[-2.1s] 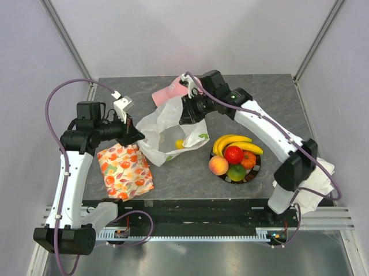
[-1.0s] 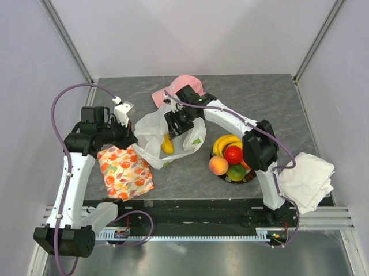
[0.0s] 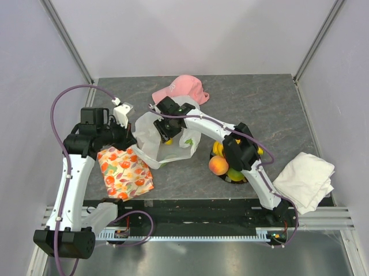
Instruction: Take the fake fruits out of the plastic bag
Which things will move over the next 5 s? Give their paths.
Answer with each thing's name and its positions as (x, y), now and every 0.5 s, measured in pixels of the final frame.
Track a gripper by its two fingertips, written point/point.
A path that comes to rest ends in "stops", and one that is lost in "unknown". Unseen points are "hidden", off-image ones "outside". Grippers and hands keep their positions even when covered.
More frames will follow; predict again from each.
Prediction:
yellow oblong fake fruit: (165, 136) (173, 137) hidden (256, 169) (254, 173) stops
robot's left gripper: (136, 141)/(136, 141) (137, 135)/(137, 135) (138, 129)/(138, 129) (139, 129)/(139, 129) (137, 130)/(137, 130) (137, 130)/(137, 130) (138, 130)/(138, 130) stops
robot's right gripper: (164, 141)/(170, 137) (185, 142)/(187, 134) (255, 153)/(254, 144) (269, 164)/(265, 156) (264, 169)/(259, 162) (263, 169)/(257, 160) (267, 172)/(256, 155) (275, 169)/(268, 155) (270, 176)/(270, 176) (263, 176)/(263, 176) (261, 172)/(261, 172)

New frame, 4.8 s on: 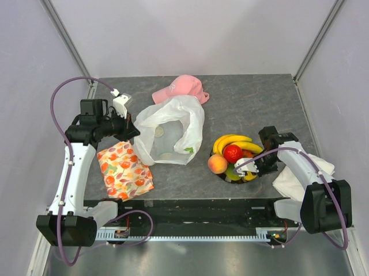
white plastic bag: (170, 131) (170, 131) (170, 132) (170, 133) (170, 133) (170, 132) (172, 130) (174, 130) (182, 137) (180, 137) (179, 136)
robot's left gripper: (139, 132)/(139, 132) (139, 132)/(139, 132) (140, 135)/(140, 135) (141, 136)/(141, 136) (139, 134)/(139, 134) (144, 134)/(144, 134) (145, 134)/(145, 134) (145, 132)/(145, 132) (145, 134)/(145, 134) (146, 136)/(146, 136) (144, 138)/(144, 138)
robot's right gripper: (262, 173)/(262, 173) (271, 173)/(270, 171) (268, 99)/(279, 80) (173, 126)/(175, 117) (179, 128)/(184, 120) (185, 121)/(193, 109) (192, 121)/(200, 108) (195, 118)/(201, 108) (188, 145)/(193, 135) (186, 133)/(190, 119) (178, 148)/(184, 136)

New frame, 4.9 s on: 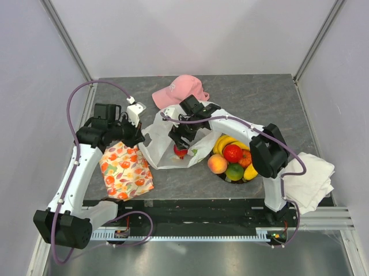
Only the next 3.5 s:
dark red fake fruit: (180, 151) (176, 152) (199, 152) (242, 150) (255, 156) (251, 157) stops
robot's left gripper: (144, 139)/(144, 139) (143, 138)/(143, 138) (142, 137)/(142, 137) (144, 131)/(144, 131) (145, 127)/(145, 127) (145, 127)/(145, 127) (143, 125)/(147, 127) (133, 104)/(150, 114)
robot's right gripper: (178, 149)/(183, 136) (173, 156)/(178, 144) (178, 140)/(182, 130) (240, 147)/(247, 137) (253, 161)/(258, 150) (248, 163)/(256, 147) (250, 146)/(260, 128) (237, 98)/(255, 90)

